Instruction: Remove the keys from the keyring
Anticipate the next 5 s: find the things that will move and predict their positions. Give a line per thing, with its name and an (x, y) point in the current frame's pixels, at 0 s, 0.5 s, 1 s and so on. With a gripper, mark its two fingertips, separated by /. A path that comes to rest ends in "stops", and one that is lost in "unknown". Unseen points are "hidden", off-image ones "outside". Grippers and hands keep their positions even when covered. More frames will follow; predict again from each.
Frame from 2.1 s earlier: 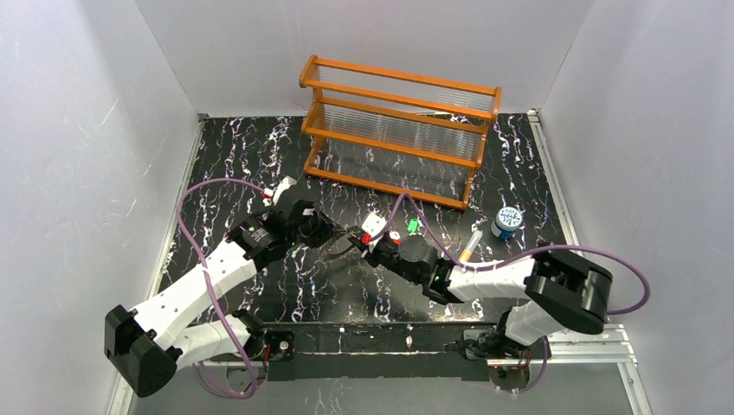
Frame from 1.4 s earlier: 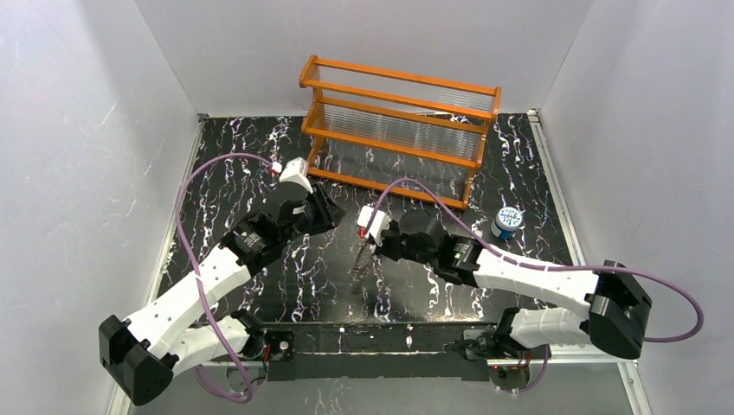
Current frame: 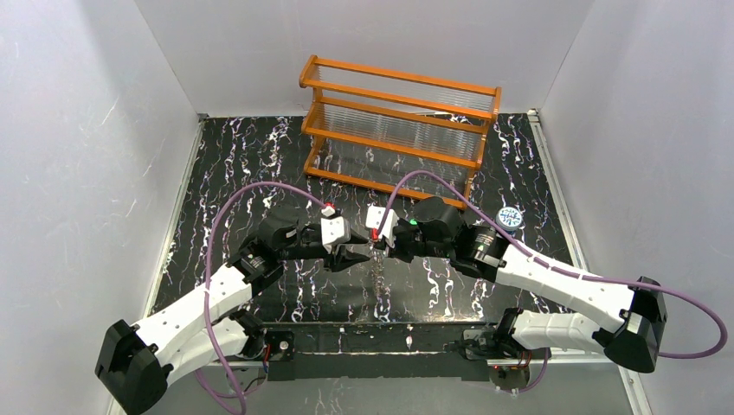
robot's left gripper: (368, 244)/(370, 256) (370, 247)/(371, 250) (370, 249)/(370, 249) (371, 250)/(371, 250) (371, 252)/(371, 252) (367, 256)/(367, 256) (369, 256)/(369, 256) (370, 251)/(370, 251) (372, 255)/(372, 255) (374, 260)/(375, 263) (368, 251)/(369, 260)
robot's right gripper: (374, 245)/(374, 244) (373, 247)/(373, 247) (376, 249)/(376, 248) (385, 252)/(385, 252) (385, 253)/(385, 252) (381, 262)/(381, 262) (381, 264)/(381, 264) (377, 261)/(377, 260) (377, 261)/(377, 261) (375, 257)/(375, 257) (378, 254)/(378, 254)

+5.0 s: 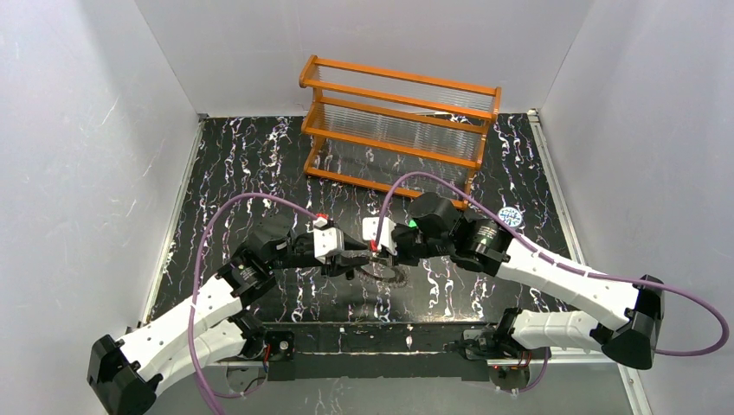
large metal keyring with keys: (381, 271) (378, 280) (383, 284) (386, 280) (386, 278) (390, 279) (390, 281) (381, 284) (379, 284) (374, 286) (375, 289)
robot's left gripper: (368, 251)/(369, 260) (373, 253)/(374, 261) (379, 265)/(379, 267) (383, 266)/(383, 268) (384, 263)/(384, 263) (385, 262)/(386, 263) (373, 249)/(373, 249) (371, 246)/(372, 249) (378, 254)/(379, 257) (378, 261)/(379, 264) (377, 264)/(377, 270)

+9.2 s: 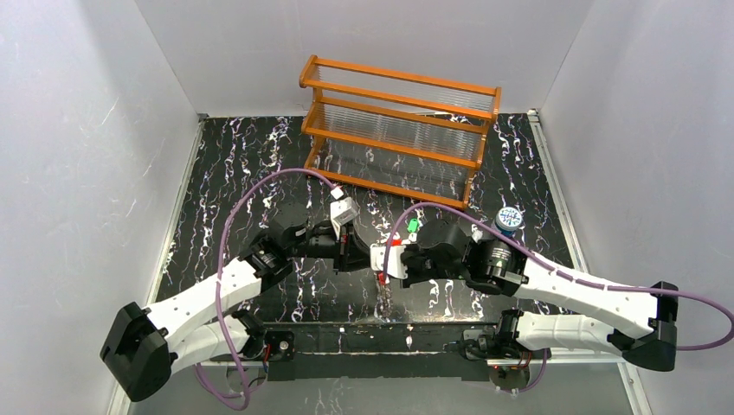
robot's left gripper: (381, 261)/(381, 261) (383, 267)/(383, 267) (386, 275)/(386, 276) (384, 270)/(385, 273) (385, 273)/(385, 273) (386, 276)/(386, 276) (380, 274)/(381, 275) (363, 254)/(368, 261) (353, 257)/(359, 263) (356, 257)/(362, 264) (365, 258)/(372, 265)

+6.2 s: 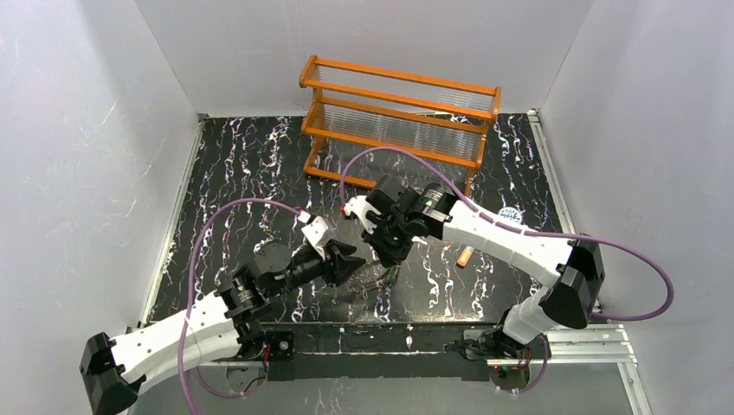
large metal keyring with keys: (374, 277) (377, 280) (381, 284) stops
robot's left gripper: (358, 250)/(365, 258) (364, 243)/(368, 252) (373, 251)/(374, 264) (381, 259)/(381, 270) (384, 265)/(383, 267) (382, 263)/(382, 263) (383, 261)/(383, 269) (388, 264)/(388, 273) (390, 268)/(389, 274) (390, 265)/(390, 270) (390, 266)/(390, 266)

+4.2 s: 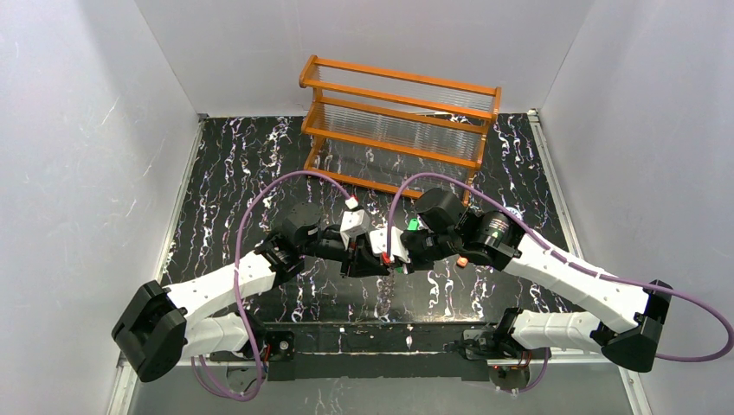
large metal keyring with keys: (387, 288) (385, 288) (384, 286) (381, 279) (380, 271) (381, 277) (380, 269) (376, 268) (378, 270) (380, 272) (383, 274)
robot's left gripper: (390, 268)/(390, 271) (390, 263)/(390, 269) (389, 263)/(389, 263) (383, 256)/(383, 256) (384, 252)/(384, 252) (381, 249)/(381, 249) (361, 240)/(366, 245) (362, 247)/(368, 253) (361, 243)/(369, 254) (366, 240)/(373, 258) (372, 238)/(377, 254)

